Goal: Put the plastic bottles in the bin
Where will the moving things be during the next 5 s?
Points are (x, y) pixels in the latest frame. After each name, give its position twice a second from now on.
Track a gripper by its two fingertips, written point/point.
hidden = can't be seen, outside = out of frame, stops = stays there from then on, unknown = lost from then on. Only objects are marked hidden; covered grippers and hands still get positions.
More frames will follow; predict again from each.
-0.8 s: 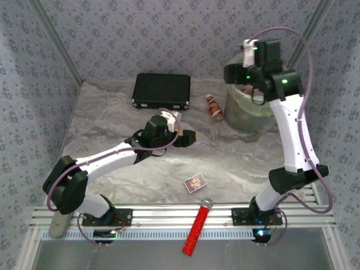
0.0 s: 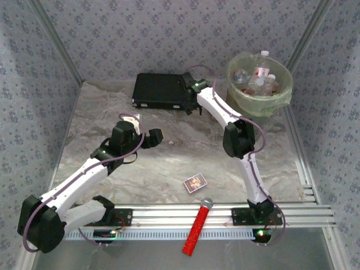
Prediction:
orange-labelled plastic bottle: hidden (214, 107) (210, 109) (202, 91) (218, 66) (242, 65) (241, 62) (268, 59) (272, 73) (267, 77) (262, 76)
bin with green liner: (256, 92) (256, 92) (256, 92) (256, 92) (256, 92) (256, 92) (254, 90) (254, 90) (254, 90) (252, 89) (248, 88)
robot's right gripper: (192, 109)/(207, 100) (205, 109)/(219, 102) (204, 113)/(214, 109) (201, 100)/(210, 96) (212, 71)/(223, 68) (236, 70)/(247, 69) (236, 67)/(247, 67) (262, 62)/(273, 65) (264, 72)/(280, 76) (267, 72)/(280, 76) (261, 73)/(270, 75)

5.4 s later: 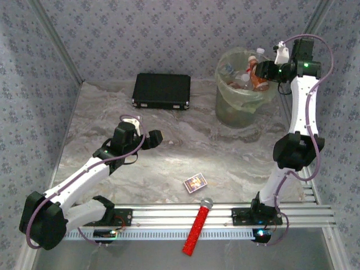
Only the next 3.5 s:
orange-labelled plastic bottle: (258, 74) (240, 75) (231, 75) (230, 72) stops
bin with green liner: (245, 87) (229, 87) (218, 88) stops
robot's left gripper: (146, 137)/(160, 134) (145, 139)/(159, 135) (140, 135)/(156, 132) (115, 129)/(135, 124) (90, 145)/(111, 139) (94, 138)/(113, 132) (99, 131)/(118, 128) (99, 130)/(119, 127)
robot's right gripper: (255, 72)/(264, 74) (238, 75)/(246, 76) (229, 75)/(245, 77) (254, 90)/(276, 94) (244, 131)/(264, 134) (240, 129)/(259, 130) stops

